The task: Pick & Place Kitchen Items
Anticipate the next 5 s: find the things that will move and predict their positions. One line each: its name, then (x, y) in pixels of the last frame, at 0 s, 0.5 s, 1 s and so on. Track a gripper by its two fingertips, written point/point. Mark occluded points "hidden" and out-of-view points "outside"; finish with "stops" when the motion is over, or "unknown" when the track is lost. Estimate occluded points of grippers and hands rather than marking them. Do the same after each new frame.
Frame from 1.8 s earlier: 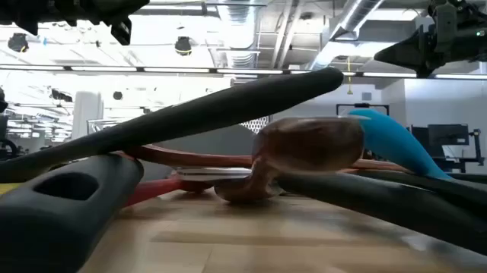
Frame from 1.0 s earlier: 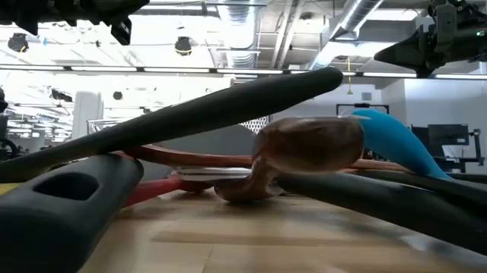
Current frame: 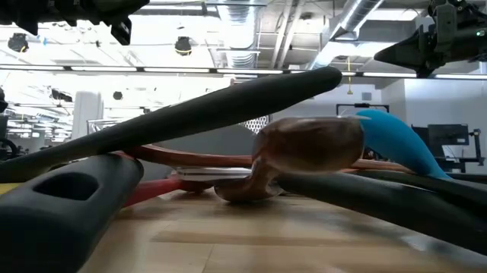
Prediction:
black plastic serving spoon: (163, 124) (162, 124) (162, 124) (161, 124) (161, 124) (160, 123) (159, 123) (158, 123) (156, 122) stops
robot's right gripper: (373, 56)/(373, 56) (373, 56)/(373, 56) (373, 56)/(373, 56) (373, 56)/(373, 56) (373, 55)/(373, 55) (377, 26)/(377, 26) (378, 11)/(378, 11) outside outside outside outside

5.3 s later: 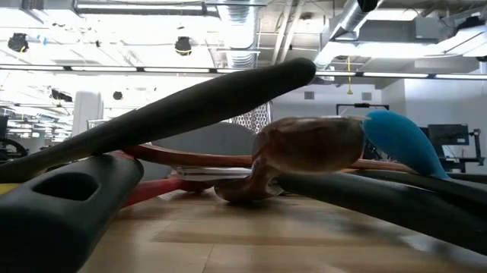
black plastic serving spoon: (151, 122) (147, 122) (142, 121) (135, 121) (130, 121) (128, 121) (123, 124) (112, 131) hidden hidden hidden
robot's left gripper: outside outside outside (80, 26)/(78, 25) (95, 73)/(39, 57) (76, 127)/outside (78, 171)/outside (71, 189)/(26, 195) (42, 190)/(29, 191) (85, 56)/(77, 53) outside
robot's right gripper: outside outside (293, 3)/(293, 3) stops

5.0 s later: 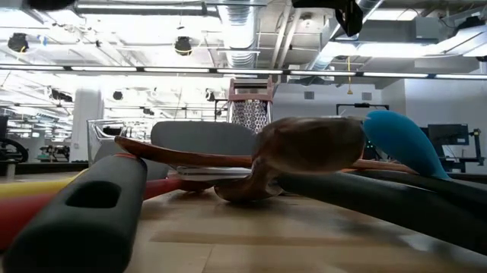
black plastic serving spoon: hidden hidden hidden hidden (177, 5) (230, 23) (255, 56) (258, 86) (251, 113) (245, 122) hidden
robot's left gripper: outside outside outside outside outside (262, 12)/(262, 11) (270, 70)/(271, 69) (268, 91)/(268, 91) (260, 118)/(260, 118) (254, 127)/(255, 127) (245, 136)/(247, 137)
robot's right gripper: (293, 3)/(293, 3) (293, 3)/(293, 3) (293, 3)/(293, 3) outside outside outside outside outside stops

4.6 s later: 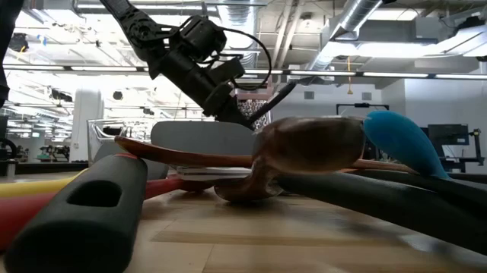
robot's left gripper: (253, 129)/(253, 129) (246, 135)/(248, 136) (258, 76)/(261, 73) outside outside outside outside outside outside outside outside
robot's right gripper: outside outside outside outside outside outside outside outside outside outside (350, 22)/(348, 24)

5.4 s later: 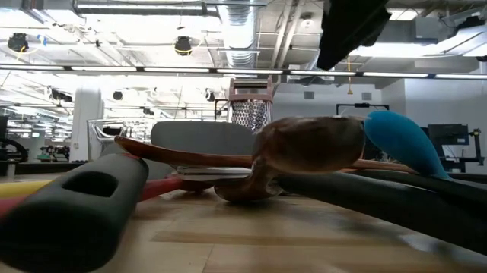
brown wooden spoon: (251, 160) (252, 161) (253, 161) (254, 162) (266, 161) (269, 105) hidden hidden hidden (323, 5) hidden
copper metal spoon: (291, 155) (294, 141) (297, 126) (301, 111) (291, 151) (284, 149) (285, 143) stops
robot's right gripper: (325, 56)/(321, 72) (322, 86)/(316, 102) (328, 144)/(320, 148) (333, 189)/(325, 183) (319, 184)/(318, 182) (321, 151)/(320, 151) outside outside outside (300, 0)/(301, 2) outside

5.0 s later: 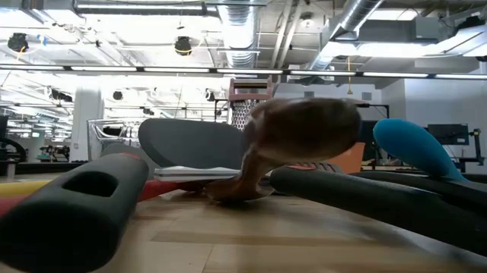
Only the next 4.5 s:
brown wooden spoon: hidden hidden hidden hidden hidden hidden (286, 7) (267, 15) (258, 22) (249, 30)
robot's left gripper: outside outside outside outside outside outside outside outside (247, 9)/(247, 8) (258, 38)/(258, 38)

